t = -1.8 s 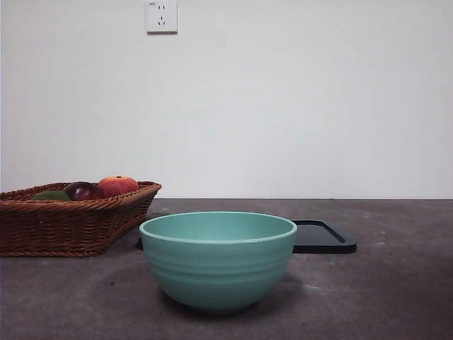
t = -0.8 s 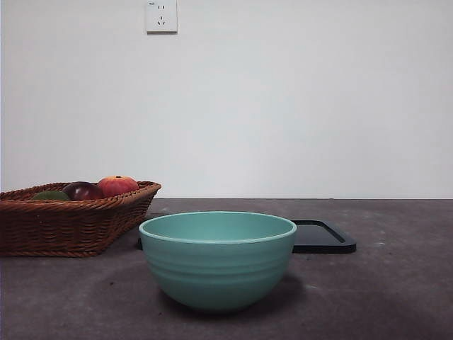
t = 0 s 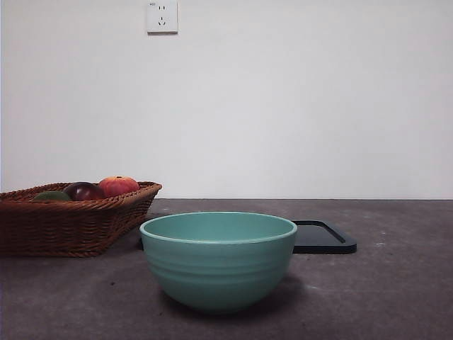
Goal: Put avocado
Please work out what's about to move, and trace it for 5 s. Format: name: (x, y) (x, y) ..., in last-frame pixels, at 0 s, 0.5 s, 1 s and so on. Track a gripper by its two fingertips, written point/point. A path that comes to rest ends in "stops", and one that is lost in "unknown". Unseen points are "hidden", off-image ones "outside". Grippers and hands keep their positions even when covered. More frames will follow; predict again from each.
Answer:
green avocado: (52, 209) (52, 209) (52, 209) (52, 209) (52, 209) (52, 209) (53, 206) (78, 153) (201, 132) (204, 209) (211, 251)
left gripper: outside outside outside (0, 92)/(52, 74) (13, 181)/(84, 163) (17, 221)/(97, 211) (28, 222)/(79, 215) (55, 158)/(108, 163) (170, 137)/(242, 145) (185, 216)/(245, 235) (188, 258)/(244, 271)

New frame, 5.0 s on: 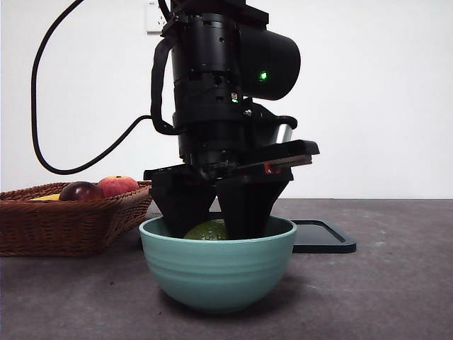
green avocado: (211, 253) (211, 251) (213, 252) (214, 252) (214, 252) (214, 252) (214, 252) (219, 247) (227, 184) (229, 210) (229, 211)
teal bowl: (218, 261) (216, 259) (217, 260) (218, 261) (218, 261) (218, 261) (218, 261) (222, 256) (232, 188) (234, 213) (234, 214)
left gripper: (188, 259)/(244, 272) (184, 251)/(265, 262) outside outside outside outside outside outside outside outside outside
right gripper: outside outside outside outside outside (270, 109)/(349, 152) (255, 223)/(342, 230) (283, 254)/(292, 255) (280, 181)/(287, 182) (273, 199)/(281, 201) (302, 98)/(348, 97)

